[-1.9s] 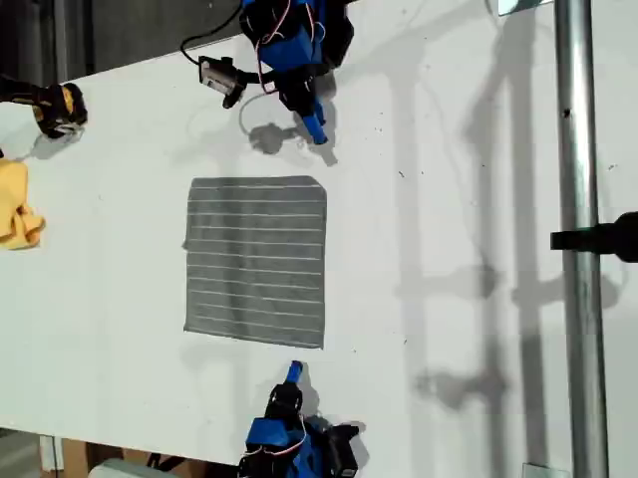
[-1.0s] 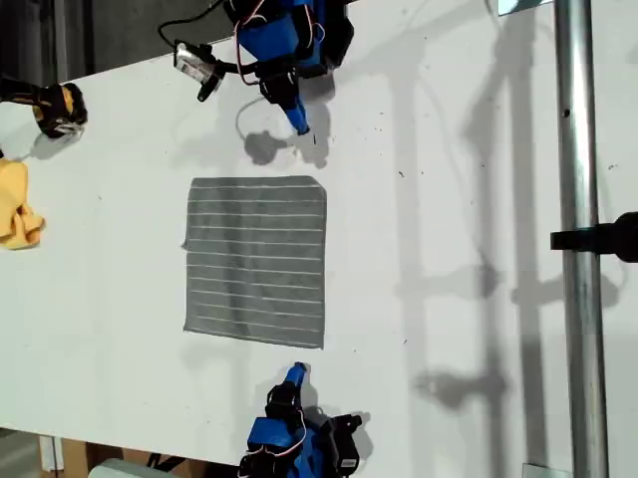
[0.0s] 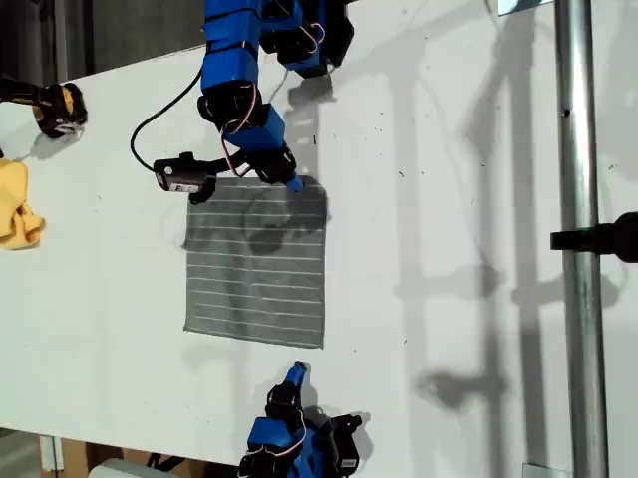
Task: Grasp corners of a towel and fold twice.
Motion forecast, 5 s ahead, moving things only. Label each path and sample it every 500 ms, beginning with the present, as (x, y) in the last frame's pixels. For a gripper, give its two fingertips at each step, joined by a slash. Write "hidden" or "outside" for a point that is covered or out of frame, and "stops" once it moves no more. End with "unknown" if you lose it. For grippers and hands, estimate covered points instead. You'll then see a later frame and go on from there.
robot's left gripper: (301, 361)/(301, 362) (301, 361)/(301, 362) (301, 361)/(301, 362) (302, 361)/(302, 362) (302, 361)/(302, 362) (302, 361)/(302, 362) (302, 361)/(302, 362) (302, 361)/(302, 362) (302, 361)/(302, 362) (301, 361)/(301, 362) (286, 361)/(286, 361)
robot's right gripper: (291, 181)/(291, 182) (280, 173)/(295, 205) (294, 178)/(310, 208) (299, 176)/(313, 204) (304, 170)/(318, 196) (303, 173)/(315, 195) (297, 174)/(311, 198) (294, 179)/(308, 203) (298, 182)/(305, 194) (298, 183)/(298, 184) (298, 186)/(298, 186)

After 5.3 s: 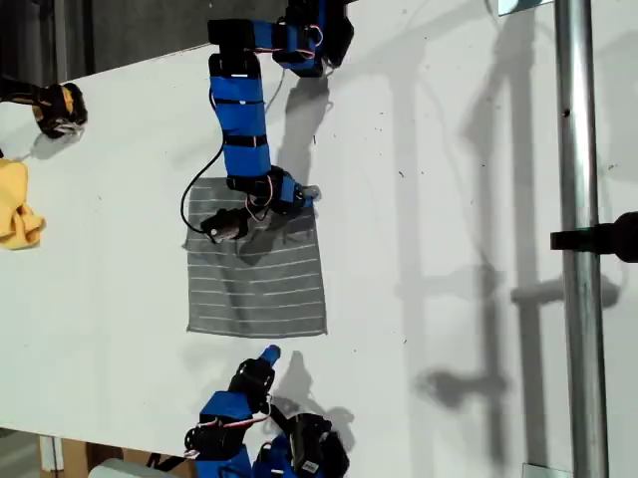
gray striped towel: (255, 259) (255, 259) (255, 259) (255, 259) (255, 259) (253, 258) (250, 257) (244, 254) (239, 250) (223, 247) (197, 245)
robot's left gripper: (277, 341)/(277, 342) (282, 329)/(279, 332) (289, 330)/(270, 346) (302, 330)/(284, 345) (305, 328)/(291, 341) (304, 326)/(302, 329) (299, 323)/(298, 324) (294, 324)/(294, 324) (251, 315)/(251, 316) (208, 316)/(208, 316) (179, 316)/(179, 317)
robot's right gripper: (299, 187)/(299, 188) (299, 189)/(299, 189) (299, 189)/(299, 190) (299, 189)/(299, 190) (299, 189)/(299, 189) (298, 190)/(298, 190) (288, 187)/(289, 188) (293, 180)/(293, 180) (242, 173)/(242, 173) (193, 171)/(193, 171) (154, 165)/(154, 166)

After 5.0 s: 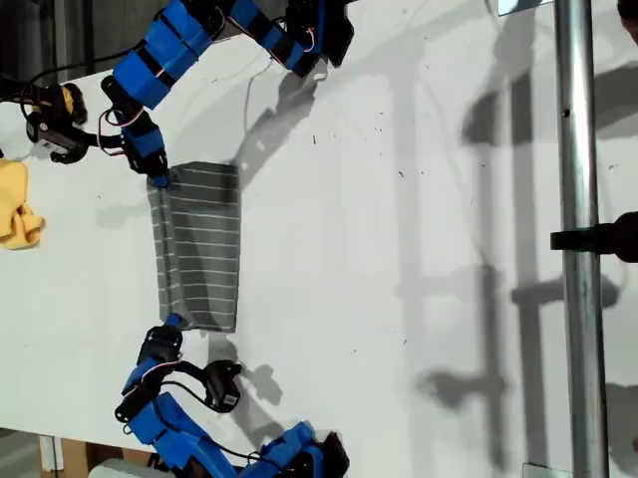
gray striped towel: (197, 245) (208, 246) (217, 247) (220, 247) (220, 245) (221, 244) (221, 244) (221, 244) (223, 243) (225, 241) (227, 236)
robot's left gripper: (179, 316)/(179, 317) (196, 316)/(196, 317) (221, 322)/(221, 322) (230, 319)/(228, 324) (209, 327)/(202, 351) (210, 355)/(207, 372) (267, 361)/(267, 361) (282, 354)/(281, 355) stops
robot's right gripper: (154, 165)/(154, 166) (183, 168)/(183, 169) (214, 164)/(214, 164) (230, 157)/(230, 157) (213, 138)/(217, 168) (206, 101)/(201, 131) (245, 112)/(237, 136) (228, 123)/(220, 152) (219, 149)/(216, 179) (217, 170)/(216, 194) (218, 170)/(218, 170)

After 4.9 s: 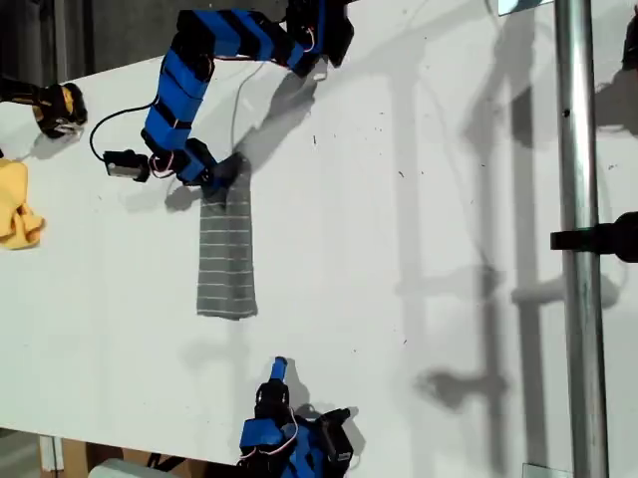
gray striped towel: (226, 240) (231, 210) (235, 186) (228, 213) (229, 222) (230, 228) (227, 230) stops
robot's left gripper: (282, 355)/(282, 355) (282, 355)/(282, 355) (282, 355)/(282, 356) (282, 355)/(282, 356) (282, 355)/(282, 356) (282, 355)/(282, 356) (282, 355)/(282, 356) (282, 355)/(282, 356) (282, 355)/(282, 355) (289, 350)/(289, 351) (294, 361)/(294, 362)
robot's right gripper: (218, 172)/(218, 173) (215, 134)/(215, 134) (208, 133)/(208, 133) (187, 184)/(187, 184) (193, 212)/(193, 213) (201, 236)/(201, 236) (188, 239)/(182, 270) (175, 230)/(168, 263) (167, 184)/(165, 191) (234, 129)/(234, 129) (279, 118)/(272, 126)

